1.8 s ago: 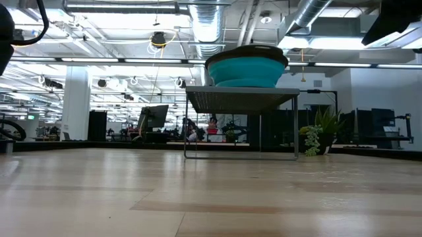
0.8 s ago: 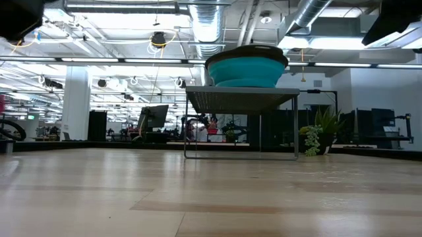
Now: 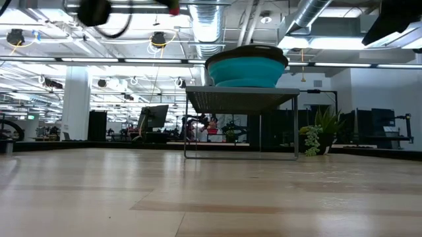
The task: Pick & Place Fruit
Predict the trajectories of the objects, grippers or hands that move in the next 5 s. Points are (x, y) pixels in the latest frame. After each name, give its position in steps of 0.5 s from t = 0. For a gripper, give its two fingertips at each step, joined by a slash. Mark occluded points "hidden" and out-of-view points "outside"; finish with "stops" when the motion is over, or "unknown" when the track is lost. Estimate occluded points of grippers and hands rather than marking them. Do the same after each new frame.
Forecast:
robot's left gripper: (171, 7)/(171, 6) outside (226, 7)/(226, 7) (240, 33)/(240, 32) (239, 35)/(242, 31) (239, 25)/(244, 16) outside outside outside outside outside

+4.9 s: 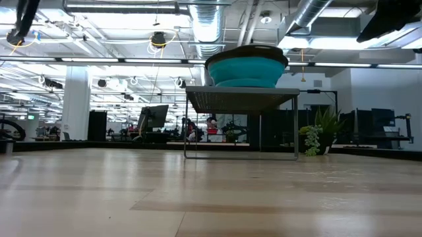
robot's right gripper: (358, 42)/(358, 42) (358, 43)/(358, 43) (358, 43)/(358, 43) (358, 44)/(358, 44) (359, 44)/(359, 44) (359, 44)/(359, 44) (359, 44)/(359, 44) (360, 46)/(360, 46) (361, 46)/(361, 46) (361, 46)/(361, 46) (366, 50)/(366, 50)

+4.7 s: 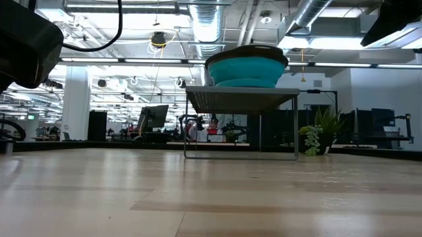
orange-red peach: hidden hidden hidden (196, 45) (234, 13) (232, 21) hidden hidden hidden hidden hidden
robot's left gripper: outside outside (68, 135)/(76, 112) (207, 56)/(216, 38) (240, 11)/outside (230, 27)/(235, 19) (227, 34)/(234, 23) (227, 34)/(235, 22) (227, 33)/(234, 22) (232, 14)/(238, 0) outside
robot's right gripper: (361, 46)/(361, 46) (367, 51)/(367, 51) (369, 52)/(369, 52) (369, 52)/(369, 52) (369, 52)/(369, 52) (367, 50)/(367, 50) (367, 50)/(367, 50) (366, 49)/(366, 49) (365, 49)/(365, 49) (365, 47)/(365, 47) (360, 40)/(360, 40)

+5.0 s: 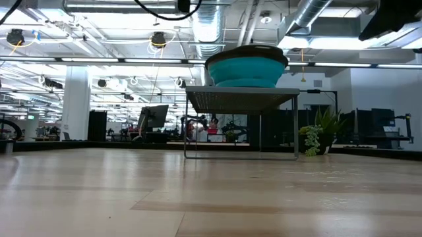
robot's right gripper: (360, 40)/(360, 40) (359, 39)/(359, 39) (360, 37)/(360, 37) (359, 15)/(359, 15) outside outside outside outside outside outside outside

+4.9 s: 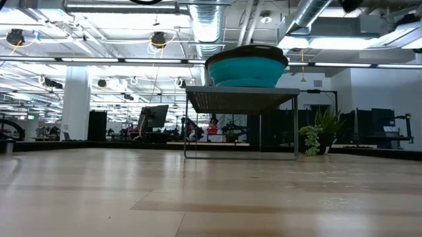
red strawberry with green leaves: hidden hidden hidden hidden hidden hidden hidden hidden hidden (109, 225) (218, 212)
robot's right gripper: outside (324, 13)/(324, 13) (325, 15)/(325, 15) (324, 28)/(324, 28) (323, 50)/(323, 50) (323, 51)/(323, 51) (324, 53)/(324, 53) stops

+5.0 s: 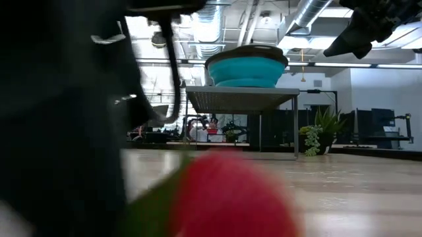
red strawberry with green leaves: (218, 212) (309, 45) (263, 15) (250, 15) hidden hidden hidden hidden hidden hidden hidden
robot's left gripper: outside (289, 58)/(289, 58) (250, 5)/(250, 5) (248, 30)/(248, 30) (247, 30)/(247, 30) (244, 32)/(251, 26) (248, 27)/(251, 24) (254, 5)/(254, 5) outside outside outside
robot's right gripper: (325, 55)/(325, 55) (325, 55)/(325, 55) (325, 55)/(325, 55) (325, 55)/(325, 55) (325, 55)/(325, 55) (325, 55)/(325, 55) (325, 51)/(325, 51) (321, 30)/(321, 30) (332, 13)/(332, 13) (352, 6)/(352, 6) (363, 7)/(363, 7)

